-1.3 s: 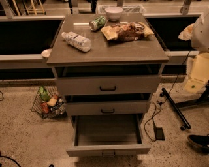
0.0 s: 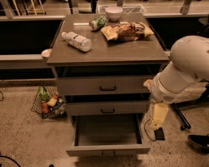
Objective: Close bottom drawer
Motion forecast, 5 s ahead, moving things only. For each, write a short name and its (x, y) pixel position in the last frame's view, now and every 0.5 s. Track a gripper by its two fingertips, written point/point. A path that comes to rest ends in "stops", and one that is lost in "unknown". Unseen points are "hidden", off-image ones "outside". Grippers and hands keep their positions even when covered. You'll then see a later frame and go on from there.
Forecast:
robot gripper with yellow fingers: (144, 84)/(153, 128) (144, 85)/(153, 129) (140, 97)/(148, 139) (134, 113)/(139, 152) (126, 124)/(129, 160) (125, 124)/(129, 160) (125, 129)/(131, 161) (124, 137)/(130, 162) (124, 146)/(126, 160) (124, 150)/(126, 156) (123, 155)/(124, 158)

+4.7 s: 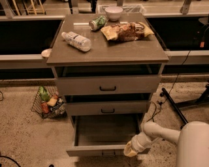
grey drawer with black handle: (108, 135) (108, 135) (108, 135) (108, 135) (108, 134) (107, 129) (107, 127) (107, 126) (107, 125) (107, 123) (107, 122)
robot gripper with yellow fingers: (124, 152)/(125, 155) (122, 156)/(124, 159) (122, 158)/(123, 161) (122, 158)/(123, 162) (122, 153)/(128, 166) (124, 145)/(131, 166) (125, 141)/(131, 166) (125, 140)/(128, 156) (126, 142)/(127, 146) (127, 139)/(128, 142) (128, 138)/(129, 140)

